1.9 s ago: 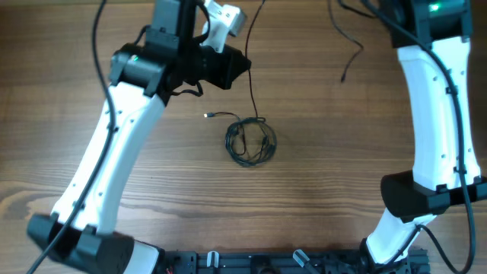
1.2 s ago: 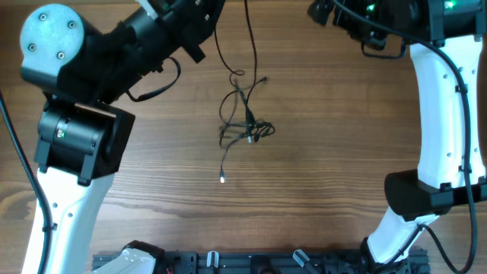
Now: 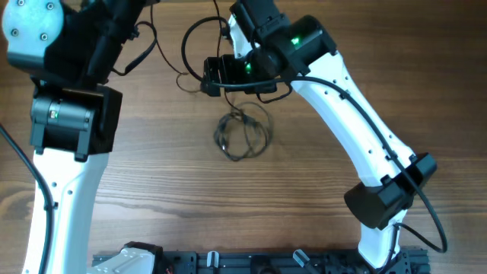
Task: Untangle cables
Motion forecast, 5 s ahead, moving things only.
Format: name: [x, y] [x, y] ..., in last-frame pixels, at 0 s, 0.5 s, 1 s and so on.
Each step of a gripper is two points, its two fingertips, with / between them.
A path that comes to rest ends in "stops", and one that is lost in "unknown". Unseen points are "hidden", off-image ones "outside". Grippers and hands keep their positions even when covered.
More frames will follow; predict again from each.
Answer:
long thin black cable: [194, 61] [191, 61] [188, 61] [183, 61] [167, 49] [128, 47] [94, 44] [78, 40] [78, 40] [56, 31] [64, 36]
thin black USB cable: [243, 132] [239, 125] [234, 118] [232, 105] [253, 93] [254, 96] stops
thicker dark grey cable: [240, 135] [236, 129] [231, 122] [228, 111] [252, 96] [252, 97] [252, 98] [255, 100] [266, 107] stops
robot's left gripper: outside outside outside outside outside outside [78, 38]/[106, 17] [154, 74]/[181, 56] [162, 70]/[172, 48] [154, 37]/[154, 37] [94, 41]/[113, 14]
robot's right gripper: [204, 87]/[243, 86] [201, 88]/[239, 86] [213, 75]/[229, 75] [235, 66]/[236, 66] [264, 59]/[274, 61] [250, 66]/[287, 73] [243, 70]/[281, 76] [241, 70]/[279, 75] [241, 70]/[279, 75] [242, 75]/[280, 79] [242, 75]/[279, 80]

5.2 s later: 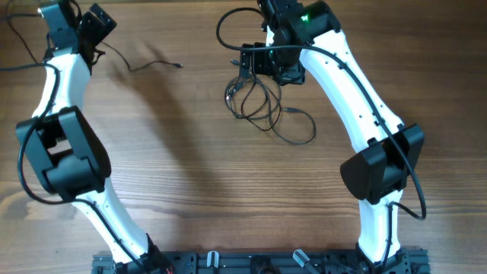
long thin black cable: [76, 42] [70, 40] [65, 32] [76, 35] stops
thin black USB cable: [255, 99] [255, 99] [255, 99] [255, 99] [255, 99] [253, 96] [243, 81] [244, 70] [235, 68] stops
thicker dark grey cable: [268, 109] [268, 109] [268, 109] [268, 109] [268, 109] [268, 105] [271, 86] [273, 79] [258, 87] [254, 96] [254, 97]
robot's left gripper: [84, 37]/[109, 14] [164, 81]/[186, 58] [143, 3]/[143, 3] [136, 29]/[159, 7] [227, 105]/[256, 97] [229, 105]/[241, 101] [244, 91]/[244, 91] [274, 38]/[274, 38] [238, 21]/[238, 21] stops
robot's right gripper: [242, 74]/[279, 79] [240, 71]/[277, 76] [241, 76]/[278, 81] [240, 74]/[277, 79] [313, 52]/[351, 69] [347, 62]/[392, 78] [343, 61]/[388, 77] [270, 71]/[309, 78] [292, 57]/[327, 70] [235, 69]/[264, 74] [258, 66]/[290, 72]

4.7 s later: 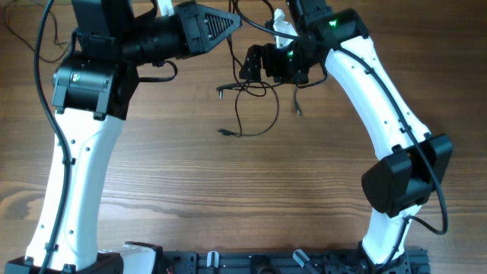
thin black USB cable: [239, 72] [232, 69] [227, 67] [228, 65] [232, 64] [248, 64] [256, 65] [239, 66] [223, 67] [226, 71] [235, 60]
thicker dark grey cable: [259, 99] [251, 96] [247, 93] [251, 91] [258, 93] [275, 95] [280, 100] [264, 103] [248, 105] [251, 109] [260, 104]
robot's left gripper: [238, 21]/[238, 21] [236, 21]/[236, 21] [236, 18]/[236, 18] [236, 22]/[236, 22] [241, 26]/[241, 26] [261, 20]/[261, 20] [266, 18]/[266, 18] [184, 28]/[184, 28] [174, 24]/[174, 24] [228, 27]/[228, 27] [232, 34]/[232, 34]
robot's right gripper: [241, 75]/[273, 79] [262, 72]/[296, 78] [243, 78]/[276, 82] [238, 72]/[266, 80] [242, 68]/[274, 76] [266, 57]/[297, 66] [260, 63]/[290, 70] [334, 55]/[363, 78] [347, 29]/[376, 50] [227, 67]/[256, 67] [260, 56]/[294, 68]

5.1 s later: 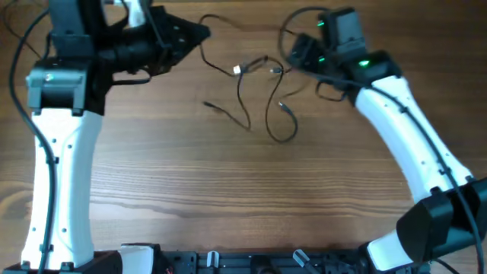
thin black USB cable: [237, 57] [220, 63] [195, 88] [207, 72] [213, 68] [194, 55] [167, 52] [135, 56] [103, 61] [103, 19] [79, 51]
thicker dark grey cable: [263, 103] [254, 108] [250, 113] [237, 108] [250, 110] [204, 107] [181, 108] [172, 112] [164, 116] stops
robot's left gripper: [209, 32]/[209, 32] [189, 11]/[189, 11] [198, 3]/[198, 3] [202, 4]/[202, 4] [165, 29]/[165, 29] [128, 41]/[128, 41] outside outside outside outside outside
robot's right gripper: [295, 50]/[328, 67] [312, 40]/[346, 52] [226, 69]/[257, 77] [206, 53]/[237, 72] [274, 66]/[308, 89] [328, 32]/[367, 58] [278, 56]/[318, 66] [274, 63]/[314, 74] [250, 83]/[286, 91] [246, 81]/[282, 89] [247, 85]/[282, 92]

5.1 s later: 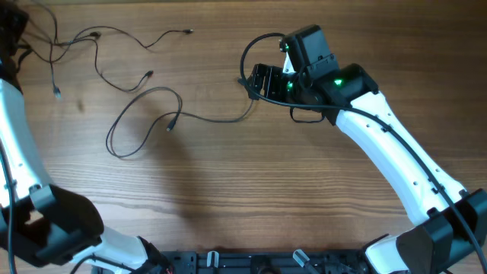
thin black USB cable: [75, 57] [68, 82] [64, 86] [61, 90] [76, 88] [65, 103] [56, 101] stops
robot's left gripper: [11, 5]/[11, 5] outside outside [42, 103]/[57, 73] [67, 72]/[67, 72] [51, 81]/[51, 81] [42, 126]/[55, 101] [42, 79]/[51, 39] [60, 87]/[81, 57] [36, 126]/[49, 82] [111, 145]/[131, 112]
robot's right gripper: [247, 85]/[282, 93] [248, 87]/[283, 95] [248, 87]/[283, 95] [248, 87]/[283, 95] [248, 87]/[283, 95] [248, 88]/[283, 95] [248, 88]/[283, 95] [246, 85]/[281, 90] [245, 82]/[280, 87] [222, 121]/[258, 123] [219, 122]/[253, 124]

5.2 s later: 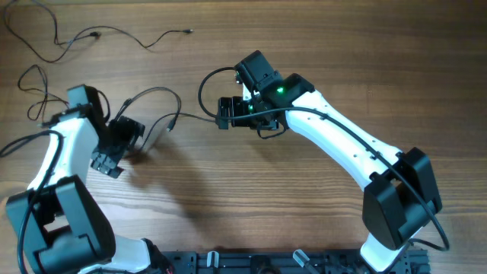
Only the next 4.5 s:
thicker dark grey cable: [162, 120] [162, 123] [183, 102] [211, 102] [217, 104] [227, 114] [234, 124] [233, 133] [230, 134] [216, 136]
robot's left gripper: [123, 168]/[141, 137] [130, 164]/[130, 164] [139, 90]/[139, 89] [219, 89]/[219, 89] [206, 66]/[206, 66] [226, 70]/[226, 70] [215, 80]/[229, 59] [226, 82]/[232, 70] [236, 74]/[236, 73] [205, 83]/[205, 83]
robot's right gripper: [218, 121]/[252, 122] [219, 122]/[253, 124] [232, 108]/[267, 112] [248, 84]/[285, 86] [220, 124]/[243, 90] [231, 89]/[241, 79] [227, 84]/[227, 84] [225, 95]/[225, 95] [224, 96]/[225, 95] [223, 90]/[259, 71]

